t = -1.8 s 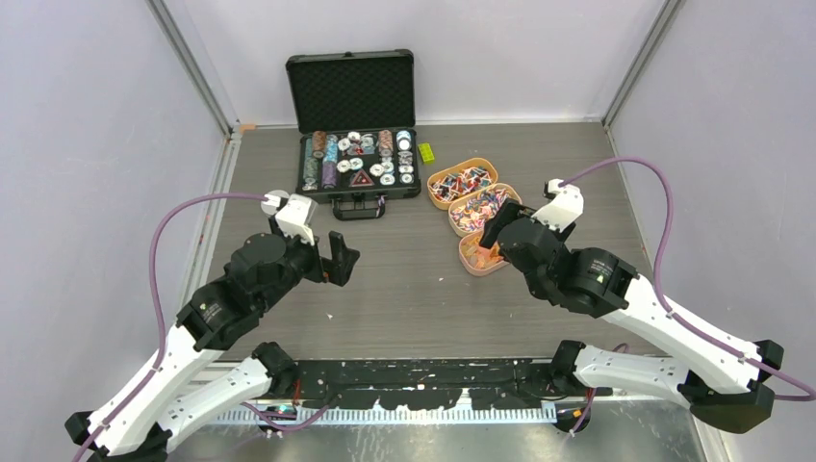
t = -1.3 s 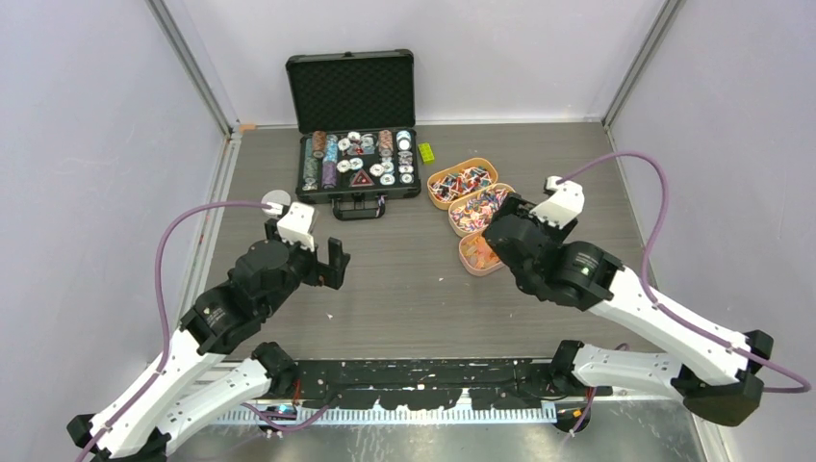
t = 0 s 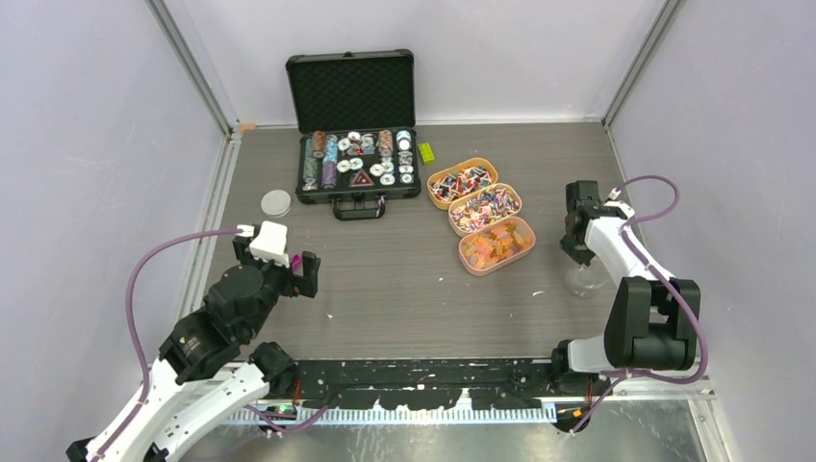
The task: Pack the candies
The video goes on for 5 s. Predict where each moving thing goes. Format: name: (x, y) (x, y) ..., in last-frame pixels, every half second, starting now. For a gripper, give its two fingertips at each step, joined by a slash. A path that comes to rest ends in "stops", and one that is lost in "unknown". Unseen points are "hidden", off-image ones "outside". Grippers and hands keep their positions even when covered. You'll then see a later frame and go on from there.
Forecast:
magenta plastic scoop: (263, 296) hidden hidden (263, 296) (263, 296) (263, 296) (263, 296) (264, 283) (292, 253) (321, 223) (358, 209)
clear round jar: (585, 277) (527, 286) (468, 295) (452, 296) stops
robot's left gripper: (277, 246)/(320, 257) (285, 247)/(327, 259) (275, 250)/(317, 258) (270, 255)/(315, 258) (268, 257)/(305, 233) (276, 275)/(283, 240) (270, 289)/(265, 259) (281, 283)/(280, 275) (274, 259)/(275, 252) (331, 234)/(332, 227) (367, 233)/(367, 227)
robot's right gripper: (577, 259)/(578, 260) (517, 272)/(517, 272) (450, 290)/(450, 290) (425, 290)/(447, 288) (432, 265)/(461, 265) (441, 269)/(470, 263) (465, 261)/(492, 259) (457, 257)/(486, 257) (450, 250)/(478, 251) (433, 221)/(464, 225) (425, 208)/(437, 217)

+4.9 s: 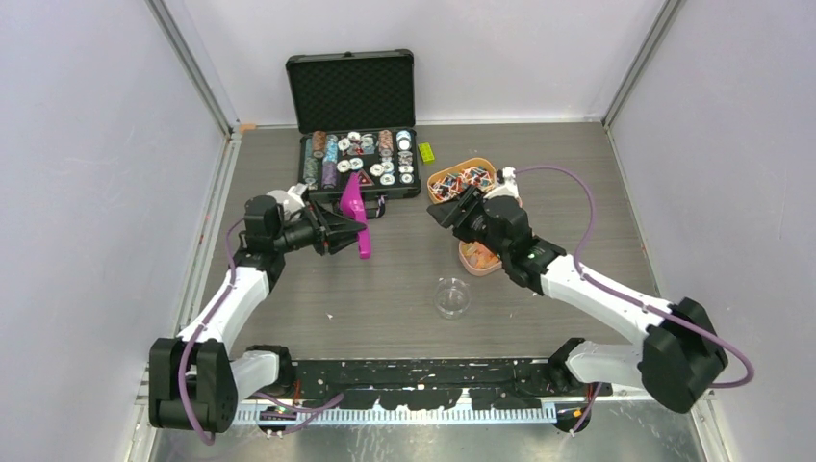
magenta plastic scoop: (356, 209) (370, 209) (382, 211) (393, 214) (406, 219) (424, 229) (438, 238) (438, 238) (435, 239) (433, 239) (428, 235)
robot's left gripper: (363, 233)/(364, 227) (381, 233)/(380, 228) (390, 239)/(389, 234) (392, 237)/(391, 231) (381, 243)/(392, 224) (372, 223)/(399, 239) (409, 228)/(424, 260) (415, 240)/(421, 253) (410, 238)/(421, 260) (410, 245)/(418, 262) (404, 241)/(410, 250)
robot's right gripper: (429, 209)/(441, 217) (407, 189)/(414, 197) (391, 186)/(394, 193) (393, 188)/(393, 188) (421, 201)/(421, 201) (460, 218)/(460, 218) (465, 241)/(465, 241) (465, 241)/(465, 241) (463, 243)/(463, 243) (461, 244)/(461, 244) (459, 236)/(464, 246)

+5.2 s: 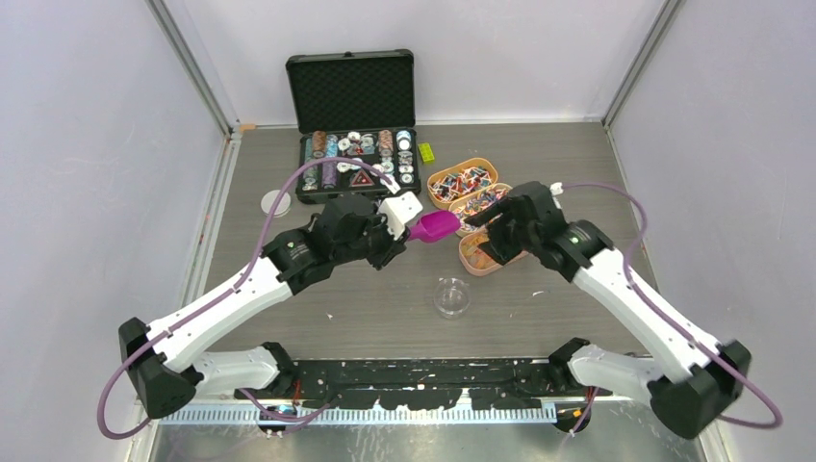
magenta plastic scoop: (425, 231) (431, 231) (438, 241) (442, 241) (447, 246) (450, 243) (454, 243) (459, 243) (465, 245) (468, 249) (472, 249)
robot's left gripper: (399, 238)/(405, 246) (406, 236)/(413, 243) (419, 246)/(426, 253) (421, 242)/(426, 251) (430, 244)/(434, 253) (433, 240)/(436, 248) (439, 239)/(443, 247) (441, 239)/(445, 248) (445, 246)/(448, 254) (442, 254)/(445, 262) (443, 254)/(447, 262)
robot's right gripper: (467, 220)/(481, 244) (516, 232)/(535, 247) (513, 231)/(543, 242) (532, 215)/(554, 228) (547, 222)/(559, 231) (540, 225)/(548, 232) (534, 229)/(541, 235) (530, 234)/(534, 237) stops

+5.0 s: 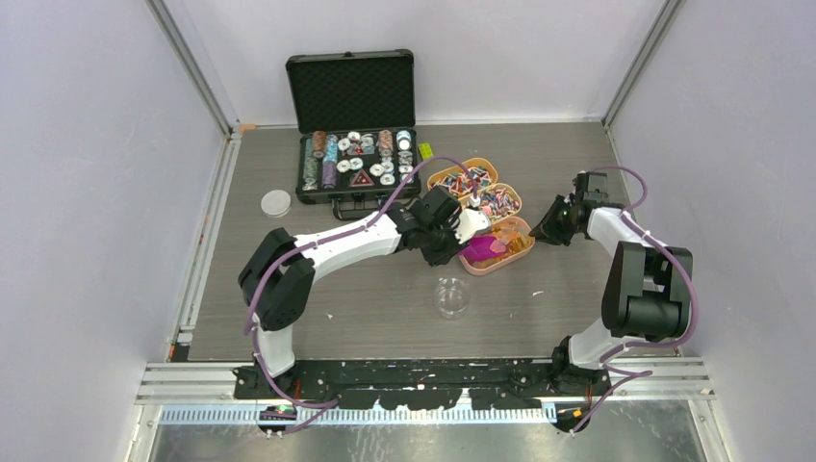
magenta plastic scoop: (472, 249) (472, 250) (471, 251) (475, 239) (465, 224) (438, 223) (413, 270) (417, 289) (417, 296) (417, 302) (420, 293)
robot's left gripper: (444, 254)/(447, 262) (443, 258)/(446, 266) (439, 262)/(442, 270) (443, 250)/(448, 258) (433, 238)/(438, 246) (400, 249)/(407, 257) (378, 290)/(385, 297) (382, 306)/(388, 313) stops
robot's right gripper: (531, 235)/(534, 237) (531, 235)/(534, 237) (531, 235)/(534, 237) (533, 234)/(534, 235) (530, 218)/(545, 230) stops

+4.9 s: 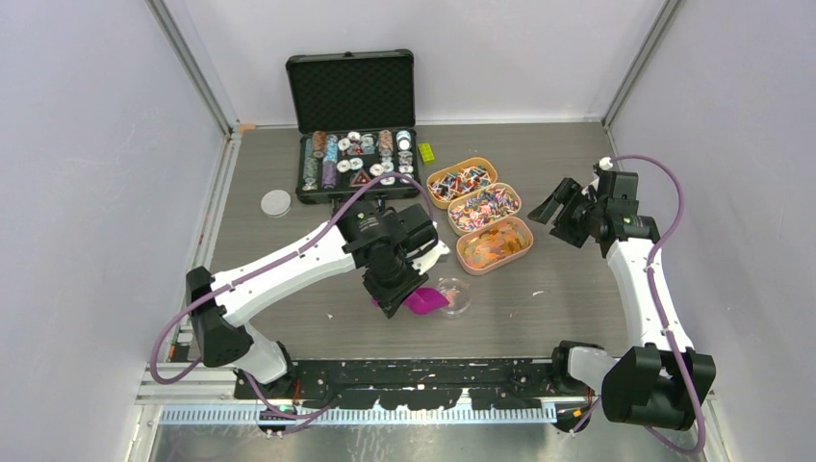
magenta plastic scoop: (417, 300) (441, 250) (456, 230) (464, 236) (469, 241) (475, 243) (476, 243) (472, 242) (468, 234) (464, 215) (447, 222)
robot's left gripper: (385, 306)/(391, 314) (405, 260)/(411, 269) (425, 236)/(430, 244) (436, 237)/(440, 245) (441, 243)/(445, 251) (443, 249)/(447, 257) (442, 251)/(446, 258) (434, 255)/(438, 263) (428, 252)/(432, 260) (425, 238)/(430, 246) (402, 243)/(408, 250)
robot's right gripper: (531, 216)/(551, 230) (530, 225)/(545, 236) (532, 237)/(541, 244) (530, 237)/(537, 242) (528, 239)/(532, 242) (528, 239)/(531, 242) (527, 239)/(531, 241) (528, 239)/(531, 241) (527, 240)/(530, 242) (527, 224)/(536, 231) (526, 218)/(545, 233)

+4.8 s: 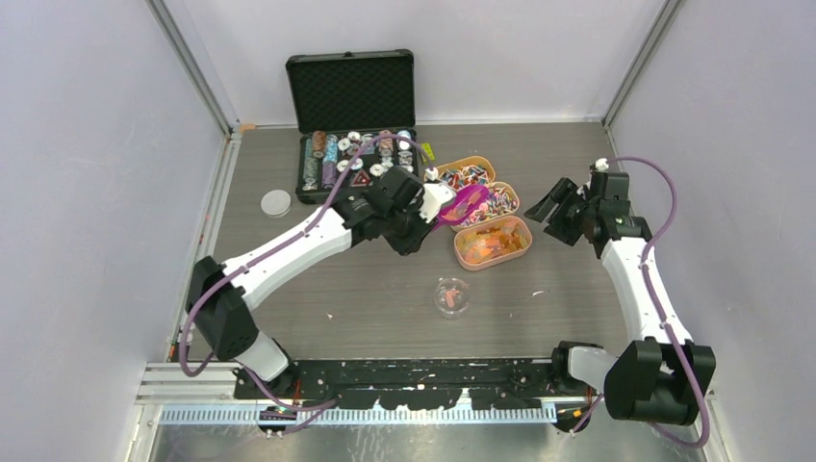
magenta plastic scoop: (455, 211) (432, 245) (419, 274) (421, 294) (427, 303) (429, 303) (431, 303) (430, 302) (425, 300) (421, 298) (423, 293)
robot's left gripper: (412, 240)/(418, 248) (383, 267)/(389, 274) (369, 297)/(375, 306) (376, 309)/(382, 318) (385, 315)/(391, 324) (387, 315)/(393, 324) (389, 314)/(394, 323) (390, 311)/(395, 320) (389, 307)/(395, 316) (390, 299)/(396, 308) (396, 294)/(402, 303)
robot's right gripper: (527, 214)/(545, 228) (526, 223)/(546, 238) (525, 226)/(546, 241) (524, 229)/(545, 243) (523, 231)/(544, 245) (523, 235)/(537, 245) (476, 267)/(476, 268) (445, 285)/(445, 285) (438, 295)/(438, 295) stops

